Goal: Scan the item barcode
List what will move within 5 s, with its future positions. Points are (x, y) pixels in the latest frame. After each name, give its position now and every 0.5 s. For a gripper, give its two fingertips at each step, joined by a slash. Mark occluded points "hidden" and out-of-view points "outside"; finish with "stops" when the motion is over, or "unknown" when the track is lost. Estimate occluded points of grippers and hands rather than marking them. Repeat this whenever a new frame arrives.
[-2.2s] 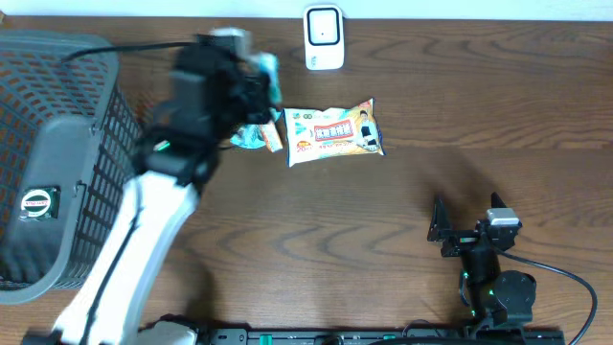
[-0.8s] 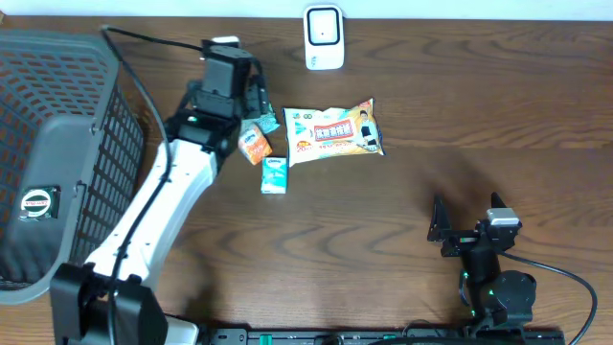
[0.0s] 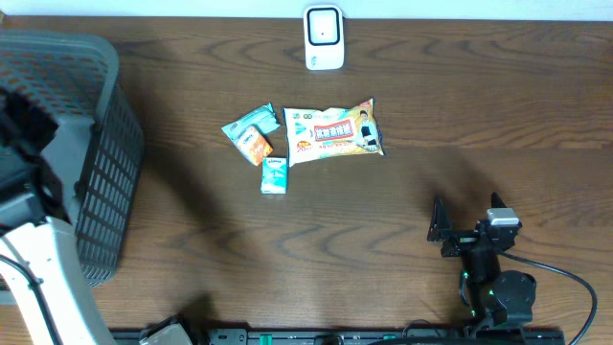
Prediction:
small dark green box with round label: hidden (39, 203) (39, 203) (39, 203) hidden hidden hidden hidden hidden hidden (197, 38)
robot's left gripper: outside/(16, 109) outside/(18, 152) (5, 201)/(29, 154) (13, 218)/(34, 174) (21, 220)/(40, 178) (30, 217)/(46, 176) (33, 218)/(45, 179) (34, 212)/(43, 187) (15, 200)/(24, 172) outside (201, 32)/(218, 18)

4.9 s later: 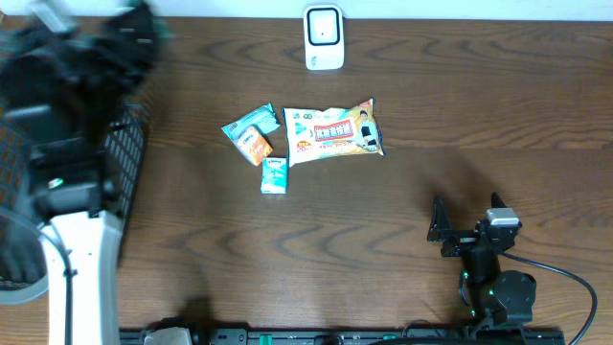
small dark green box with round label: (153, 29) (311, 64) (356, 107) (401, 139) stops
robot's left gripper: (143, 27)/(157, 10) (303, 70)/(325, 61) (365, 103)/(387, 99) (371, 120)/(398, 117) (362, 112)/(390, 108) (275, 148)/(322, 154) (199, 184)/(252, 184) (150, 191)/(201, 174) stops

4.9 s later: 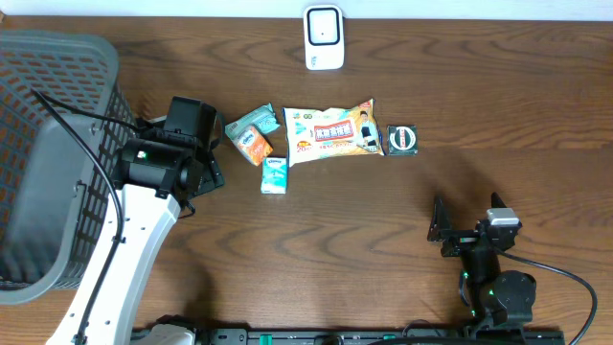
robot's right gripper: (438, 196)/(489, 194) (438, 196)/(489, 194) (438, 196)/(489, 194) (438, 196)/(489, 194) (438, 196)/(489, 194) (438, 196)/(489, 194) (431, 195)/(450, 198) (484, 208)/(502, 180) (455, 121)/(501, 116) (404, 100)/(443, 103) (397, 123)/(434, 133)

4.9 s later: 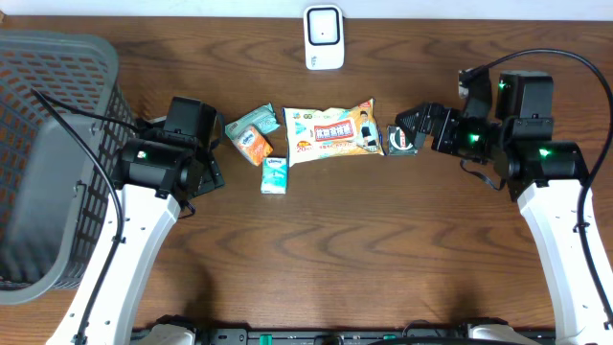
robot's right gripper: (398, 119)/(435, 129) (399, 133)/(438, 144) (376, 148)/(413, 152) (349, 142)/(388, 143) (332, 152)/(372, 152) (307, 96)/(339, 89) (309, 44)/(352, 42) (314, 123)/(354, 124) (314, 122)/(354, 122) (342, 113)/(383, 114) (350, 110)/(393, 113)

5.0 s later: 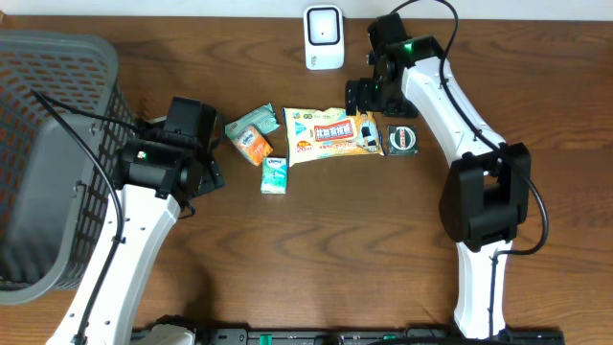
small dark green box with round label: (402, 140) (402, 140) (415, 144) (428, 148) (445, 150) (445, 149) (445, 149) (445, 149) (445, 149) hidden (445, 149)
large yellow wipes pack: (333, 133) (333, 133) (333, 133) (333, 133) (333, 133) (330, 134) (334, 133) (353, 126) (397, 111) (386, 122) (356, 132)
robot's right gripper: (350, 110)/(393, 113) (338, 115)/(379, 117) (345, 127)/(383, 128) (395, 139)/(413, 142) (390, 135)/(416, 139) (351, 124)/(379, 128) (354, 138)/(354, 138) (393, 106)/(393, 106) (428, 96)/(428, 96) (377, 114)/(389, 110) (316, 127)/(355, 115)

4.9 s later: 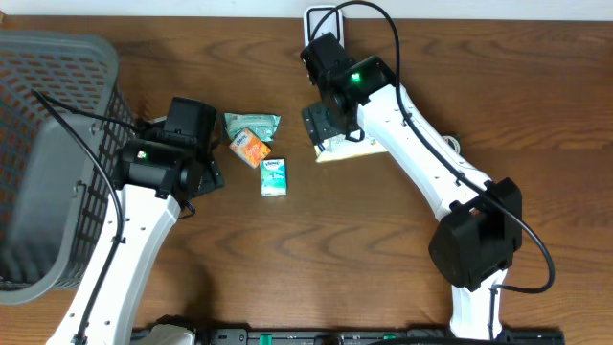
large yellow wipes pack: (356, 132) (356, 132) (356, 132) (356, 132) (356, 132) (356, 131) (351, 121) (350, 120) (353, 121) (369, 135) (369, 135)
robot's right gripper: (316, 129)/(353, 117) (351, 113)/(391, 107) (362, 121)/(403, 116) (350, 129)/(393, 125) (341, 152)/(383, 152) (357, 145)/(367, 146) (358, 114)/(368, 116) (346, 100)/(350, 101) (336, 125)/(337, 125) (357, 145)/(380, 143) (379, 116)/(420, 124)

